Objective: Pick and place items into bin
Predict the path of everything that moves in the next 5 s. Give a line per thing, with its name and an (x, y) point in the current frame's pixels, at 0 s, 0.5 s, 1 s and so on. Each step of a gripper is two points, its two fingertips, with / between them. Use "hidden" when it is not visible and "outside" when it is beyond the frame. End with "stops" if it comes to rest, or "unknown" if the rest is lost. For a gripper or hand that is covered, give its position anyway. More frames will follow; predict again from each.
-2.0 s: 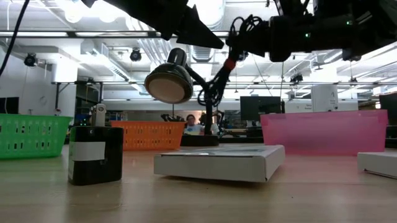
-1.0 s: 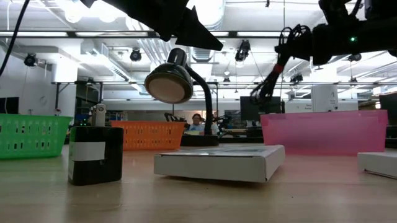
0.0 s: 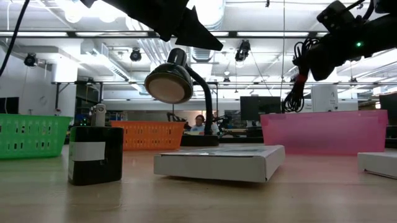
black cable bundle with red strap: (300, 77) (303, 83) (306, 89) (307, 94) (306, 98) (306, 98) (303, 102) (298, 108) hidden hidden hidden
robot's right gripper: (292, 62)/(293, 62) (293, 64)/(294, 64) (292, 77)/(292, 77) (297, 84)/(297, 83) (292, 89)/(292, 88) (291, 87)/(291, 85) (290, 89)/(291, 82) (288, 86)/(288, 77) (283, 76)/(283, 66) (276, 63)/(278, 59) (283, 94)/(279, 90)

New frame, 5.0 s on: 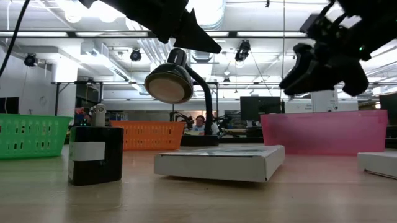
robot's left gripper: (218, 38)/(220, 38) (218, 38)/(220, 38) (218, 38)/(220, 38) (218, 39)/(219, 40) (217, 40)/(219, 40) (217, 39)/(219, 40) (223, 33)/(224, 33) (216, 39)/(221, 28) (149, 44)/(166, 1) (30, 36)/outside outside
robot's right gripper: (283, 94)/(279, 90) (276, 118)/(275, 116) (290, 133)/(289, 132) (273, 100)/(272, 99) (273, 60)/(272, 61) (291, 31)/(289, 32) stops

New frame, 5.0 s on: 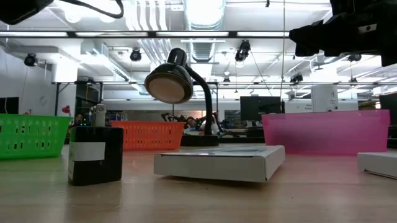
white charger: hidden hidden hidden hidden hidden hidden hidden hidden (43, 94) (50, 72) (44, 73)
robot's left gripper: outside outside outside outside outside outside outside outside outside (70, 60)/(69, 54) (45, 65)/(43, 64)

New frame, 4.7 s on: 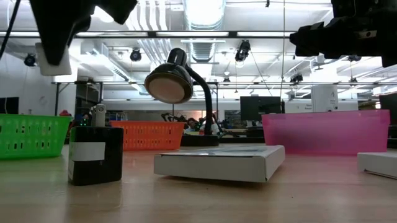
white charger: (53, 59) (38, 82) (23, 106) hidden hidden hidden hidden hidden hidden hidden hidden
robot's left gripper: (56, 57)/(54, 54) (36, 73)/(36, 73) (19, 100)/(22, 100) (13, 109)/(17, 108) (15, 105)/(21, 104) (85, 70)/(96, 56) (180, 19)/outside (141, 54)/(166, 27) (116, 75)/(140, 53) (90, 114)/(112, 101) (96, 137)/(118, 132)

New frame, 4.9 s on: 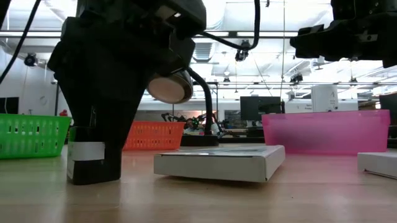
black charger with white label: (94, 152) (94, 152) (91, 152) (32, 126) (7, 80) (3, 64) hidden hidden hidden hidden hidden
robot's left gripper: (95, 137)/(116, 132) (95, 150)/(113, 148) (86, 155)/(95, 155) (52, 141)/(34, 134) outside outside outside outside outside outside (107, 60)/(115, 49)

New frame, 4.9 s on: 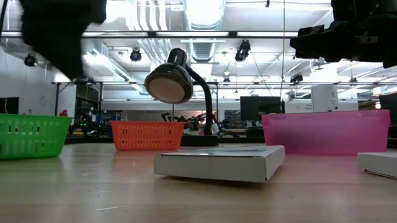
robot's left gripper: (74, 73)/(83, 67) outside outside outside outside outside/(202, 0) (198, 8)/(197, 13) (196, 16)/(196, 16) (187, 29)/(187, 29) stops
robot's right gripper: (291, 43)/(289, 43) (291, 43)/(289, 43) (291, 43)/(289, 43) (291, 42)/(289, 43) outside outside outside outside outside outside (319, 28)/(319, 29)

